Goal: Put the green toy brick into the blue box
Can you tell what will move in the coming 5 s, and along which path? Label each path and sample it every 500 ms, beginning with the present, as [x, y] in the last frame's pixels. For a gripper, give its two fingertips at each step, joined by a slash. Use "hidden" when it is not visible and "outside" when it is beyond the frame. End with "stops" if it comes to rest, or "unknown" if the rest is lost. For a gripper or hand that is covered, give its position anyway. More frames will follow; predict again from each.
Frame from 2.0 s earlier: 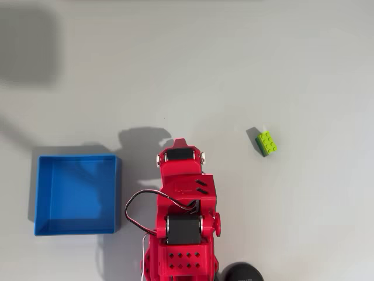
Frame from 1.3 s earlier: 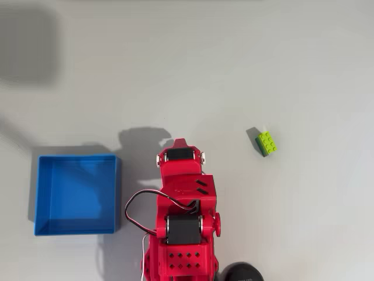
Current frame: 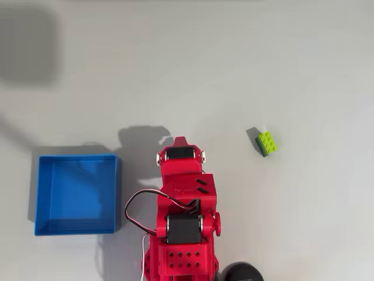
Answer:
green toy brick: [266, 144] [266, 144] [266, 144] [266, 144] hidden hidden hidden hidden [261, 146] [257, 142] hidden
red robot gripper: [180, 137]/[180, 142] [184, 133]/[184, 138] [197, 131]/[196, 140] [228, 126]/[222, 144] [266, 124]/[251, 150] [277, 129]/[259, 155] [272, 133]/[256, 157] [268, 136]/[254, 157] [266, 139]/[256, 154] [262, 135]/[252, 150] [235, 114]/[229, 131]

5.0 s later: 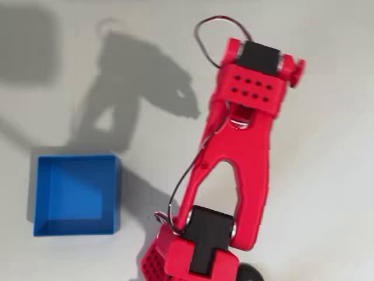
red robot gripper: [235, 114]/[229, 131] [146, 119]/[150, 136] [78, 155]/[89, 167] [61, 181]/[75, 191] [60, 179]/[82, 194] [68, 166]/[89, 185] [88, 133]/[103, 155] [136, 117]/[141, 138] [162, 124]/[164, 135] [175, 147]/[176, 152] [181, 150]/[181, 155]

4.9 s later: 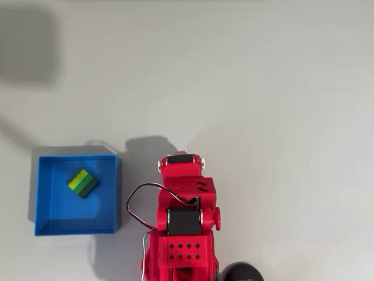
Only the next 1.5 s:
red robot gripper: [181, 152]/[181, 156] [181, 145]/[181, 150] [181, 142]/[181, 146] [181, 142]/[181, 146]

